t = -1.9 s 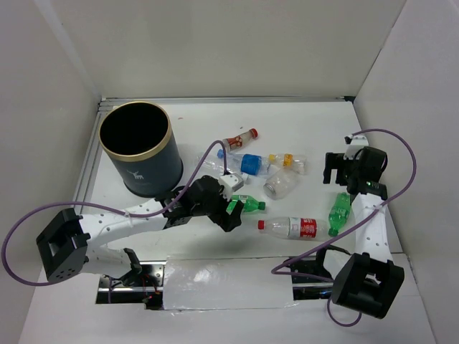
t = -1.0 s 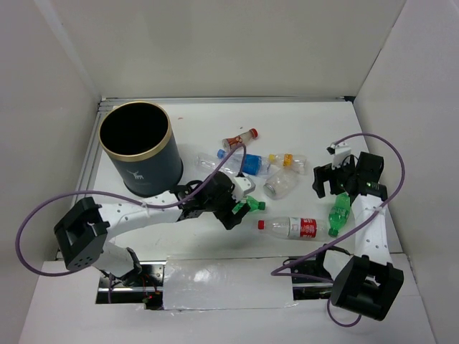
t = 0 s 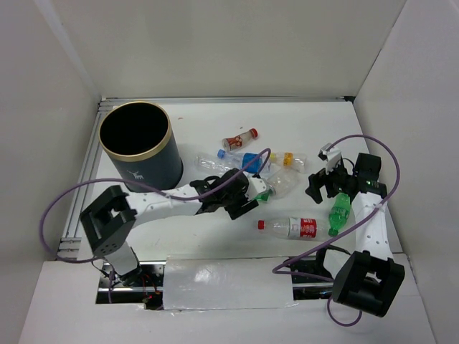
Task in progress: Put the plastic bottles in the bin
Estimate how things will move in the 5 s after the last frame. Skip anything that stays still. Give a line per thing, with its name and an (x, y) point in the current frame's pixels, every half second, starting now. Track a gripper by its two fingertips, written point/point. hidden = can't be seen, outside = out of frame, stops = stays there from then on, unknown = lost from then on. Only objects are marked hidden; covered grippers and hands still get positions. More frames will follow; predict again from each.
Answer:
green plastic bottle: (250, 197) hidden hidden hidden (224, 180) (165, 117) hidden hidden hidden hidden hidden
clear wide-mouth plastic jar: (280, 183) (280, 183) (280, 183) (280, 183) (280, 183) (280, 183) (280, 183) (280, 182) (270, 158) (184, 93) (133, 127)
robot's left gripper: (235, 194)/(243, 211) (247, 190)/(253, 212) (249, 178)/(255, 200) (249, 189)/(252, 202) (249, 170)/(258, 185) (157, 99)/(175, 102) (120, 118)/(148, 112) (169, 140)/(194, 149) (196, 213)/(213, 225) (207, 234)/(222, 247) (207, 235)/(222, 249)
robot's right gripper: (306, 190)/(324, 177) (305, 191)/(323, 177) (305, 193)/(322, 178) (305, 194)/(321, 179) (304, 193)/(312, 181) (299, 193)/(307, 173) (287, 197)/(287, 173) (282, 193)/(275, 173) (280, 184)/(274, 167) (175, 106)/(178, 85) (128, 137)/(132, 113)

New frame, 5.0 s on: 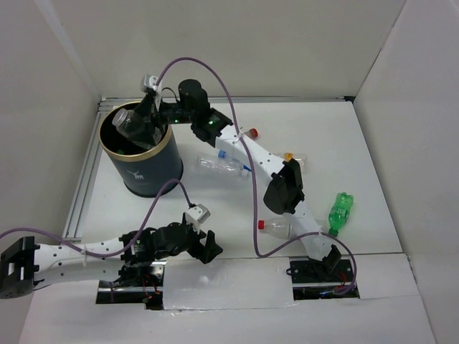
large clear bottle with red label: (293, 228) (293, 228) (293, 228) (291, 225) (225, 132) (136, 108) hidden hidden (146, 142) stops
green plastic bottle: (339, 214) (339, 214) (339, 214) (339, 214) (339, 214) (339, 214) (339, 214) (339, 212) (337, 206) (303, 130) (227, 82)
robot's left gripper: (207, 235)/(222, 249) (233, 223)/(245, 244) (276, 214)/(281, 238) (282, 220)/(284, 231) (220, 139)/(232, 145) (127, 124)/(140, 121) (123, 128)/(148, 123) (166, 133)/(193, 138) (190, 173)/(214, 181) (196, 207)/(216, 204) (212, 212)/(230, 206)
robot's right gripper: (128, 137)/(131, 113) (215, 74)/(215, 74) (310, 163)/(327, 148) (310, 177)/(325, 164) (315, 171)/(339, 163) (323, 176)/(343, 175) (335, 183)/(359, 187) (332, 196)/(356, 202) (328, 205)/(344, 208) (291, 110)/(303, 99) (181, 83)/(188, 62)

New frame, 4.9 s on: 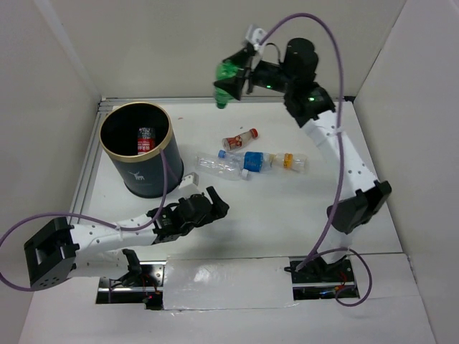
clear bottle with white cap: (222, 167) (222, 167) (222, 167) (222, 167) (221, 169) (223, 145) (228, 111) hidden (145, 139) stops
small bottle with yellow cap and orange label: (288, 161) (288, 161) (288, 161) (288, 161) (288, 161) (288, 161) (288, 161) (288, 161) (290, 153) (217, 115) (141, 117)
robot's left gripper: (209, 212)/(228, 205) (216, 211)/(234, 203) (226, 191)/(239, 172) (219, 182)/(229, 163) (220, 174)/(226, 163) (239, 173)/(247, 171) (167, 98)/(178, 95) (115, 128)/(137, 118) (153, 130)/(181, 130) (200, 205)/(221, 211) (205, 216)/(225, 221)
robot's right gripper: (214, 82)/(222, 61) (142, 101)/(149, 80) (220, 68)/(237, 53) (299, 141)/(317, 130) (299, 163)/(316, 154) (303, 160)/(319, 146) (289, 162)/(296, 142) (281, 161)/(286, 141) (287, 165)/(289, 153) (226, 104)/(229, 85) (129, 125)/(131, 104)

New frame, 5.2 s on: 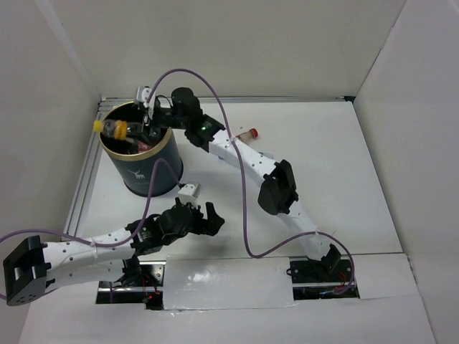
small bottle with yellow cap and orange label: (119, 130) (122, 138) (124, 143) stops
clear bottle with blue label: (246, 161) (246, 161) (246, 161) (242, 159) (214, 113) (163, 115) (124, 119) (127, 121) stops
robot's left gripper: (204, 215)/(224, 220) (213, 218)/(218, 219) (207, 213)/(225, 217) (201, 215)/(220, 218) (195, 221)/(213, 225) (196, 223)/(214, 227) (200, 219)/(219, 224) (224, 157)/(243, 166) (233, 136)/(247, 149) (231, 131)/(238, 137) (229, 133)/(241, 143)
robot's right gripper: (126, 134)/(131, 107) (219, 87)/(229, 70) (243, 163)/(245, 143) (256, 167)/(256, 161) (221, 107)/(221, 101) (137, 124)/(137, 110) (147, 107)/(150, 95) (318, 119)/(338, 109) (319, 155)/(337, 140) (315, 162)/(332, 149) (313, 163)/(329, 149)

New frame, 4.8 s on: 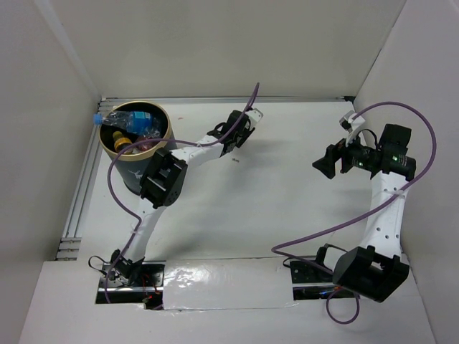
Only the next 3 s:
small bottle with red cap and red label: hidden hidden hidden (180, 79) (150, 112) hidden (154, 118)
robot's left gripper: (232, 132)/(240, 139) (224, 140)/(237, 150) (224, 143)/(234, 150) (196, 105)/(212, 108) (142, 130)/(158, 129) (141, 118)/(168, 116) (182, 155)/(202, 164)
robot's right gripper: (313, 163)/(330, 150) (312, 163)/(329, 149) (312, 164)/(329, 149) (301, 179)/(310, 168) (296, 177)/(305, 166) (295, 179)/(310, 164) (312, 168)/(335, 162)

